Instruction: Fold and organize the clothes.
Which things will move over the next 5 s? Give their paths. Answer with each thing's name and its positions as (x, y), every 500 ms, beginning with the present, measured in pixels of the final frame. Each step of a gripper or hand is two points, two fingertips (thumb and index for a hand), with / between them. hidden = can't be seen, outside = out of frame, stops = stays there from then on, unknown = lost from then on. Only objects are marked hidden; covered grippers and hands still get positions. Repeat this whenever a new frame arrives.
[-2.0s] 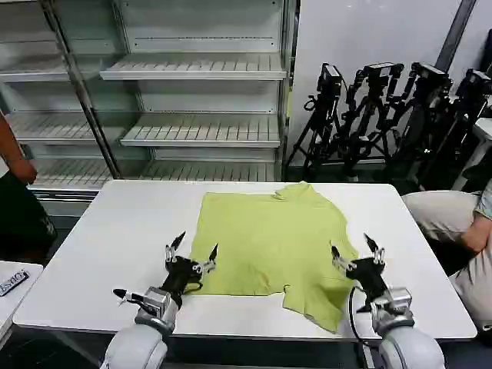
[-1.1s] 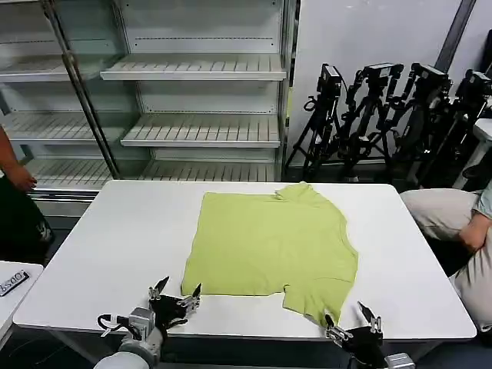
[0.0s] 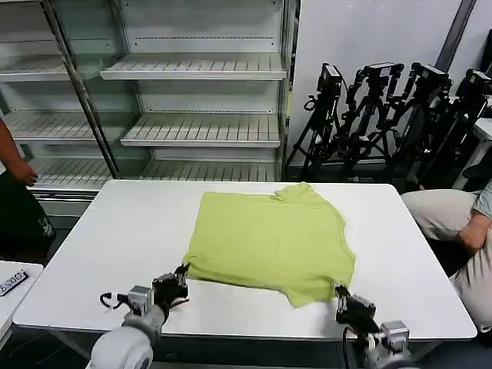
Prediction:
lime green T-shirt: (274, 241) (272, 229) (271, 227) (271, 227) (271, 227) (271, 230) (267, 241) (260, 260) (259, 271) stops
hand on the left: (38, 176)/(34, 184) (33, 162)/(28, 171) (35, 171)/(31, 178) (36, 173)/(32, 181) (38, 176)/(34, 184) (35, 178)/(30, 187) (35, 178)/(31, 186) stops
robot's left gripper: (187, 260)/(188, 260) (195, 231)/(196, 231) (188, 223)/(212, 225) (181, 226)/(205, 228) (195, 238)/(195, 238) (200, 247)/(200, 247) (193, 255)/(193, 255) (175, 283)/(175, 283) (156, 271)/(186, 277) (166, 227)/(193, 234) (171, 217)/(194, 221)
robot's right gripper: (335, 269)/(335, 269) (329, 238)/(329, 238) (310, 229)/(334, 225) (322, 236)/(347, 231) (339, 255)/(339, 255) (336, 261)/(336, 261) (338, 271)/(338, 271) (335, 296)/(335, 296) (328, 284)/(358, 277) (312, 224)/(338, 221) (295, 204)/(317, 202)

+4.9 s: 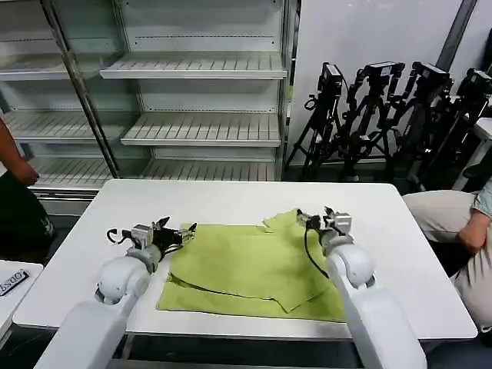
lime green T-shirt: (259, 271) (259, 271) (259, 271) (259, 271) (257, 272) (254, 279) (253, 283) (253, 284) (253, 284) (234, 281) (211, 277)
hand on the left: (38, 176)/(34, 184) (37, 177)/(32, 185) (34, 177)/(29, 185) (33, 175)/(28, 183) (36, 175)/(31, 183) (33, 178)/(28, 187) (27, 182)/(21, 191) outside outside outside outside
hand on the right: (459, 234)/(468, 248) (460, 235)/(469, 249) outside (483, 222)/(489, 236) (482, 221)/(487, 233) (481, 221)/(487, 234) (483, 226)/(489, 240) (482, 226)/(489, 240) (480, 228)/(486, 239) outside outside
robot's left gripper: (171, 216)/(195, 220) (179, 219)/(184, 219) (184, 221)/(185, 221) (186, 222)/(187, 222) (182, 226)/(183, 226) (179, 238)/(180, 238) (163, 244)/(188, 250) (160, 253)/(186, 257) (171, 264)/(172, 264) (179, 269)/(179, 269) (143, 254)/(144, 254)
robot's right gripper: (298, 205)/(320, 203) (297, 205)/(306, 204) (298, 208)/(298, 208) (301, 206)/(301, 206) (309, 217)/(309, 217) (316, 235)/(316, 235) (305, 251)/(332, 245) (310, 256)/(337, 251) (311, 260)/(338, 254) (310, 261)/(337, 255) (314, 258)/(342, 252)

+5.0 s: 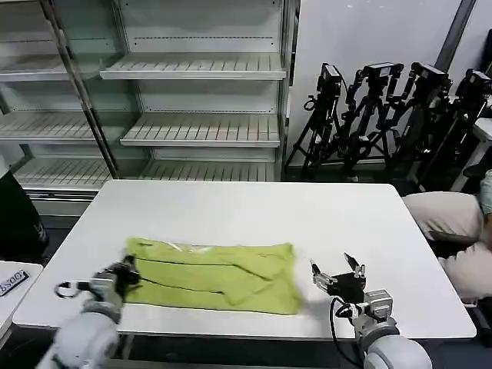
lime green T-shirt: (211, 277) (208, 275) (214, 274) (220, 275) (221, 276) (221, 276) (211, 273) (186, 264) (161, 256) (177, 262) (222, 264)
robot's left gripper: (143, 254)/(144, 254) (132, 229)/(132, 229) (209, 243)/(209, 243) (218, 229)/(246, 235) (184, 232)/(212, 235) (179, 260)/(180, 260) (185, 264)/(186, 264) (158, 253)/(159, 253) (81, 217)/(81, 217) (203, 248)/(204, 248) (244, 231)/(272, 235)
robot's right gripper: (314, 258)/(342, 252) (317, 254)/(346, 249) (319, 252)/(348, 246) (320, 253)/(348, 247) (320, 254)/(348, 248) (321, 254)/(349, 249) (321, 254)/(349, 249) (320, 253)/(348, 247) (319, 249)/(347, 244) (323, 245)/(352, 240) (332, 225)/(361, 219)

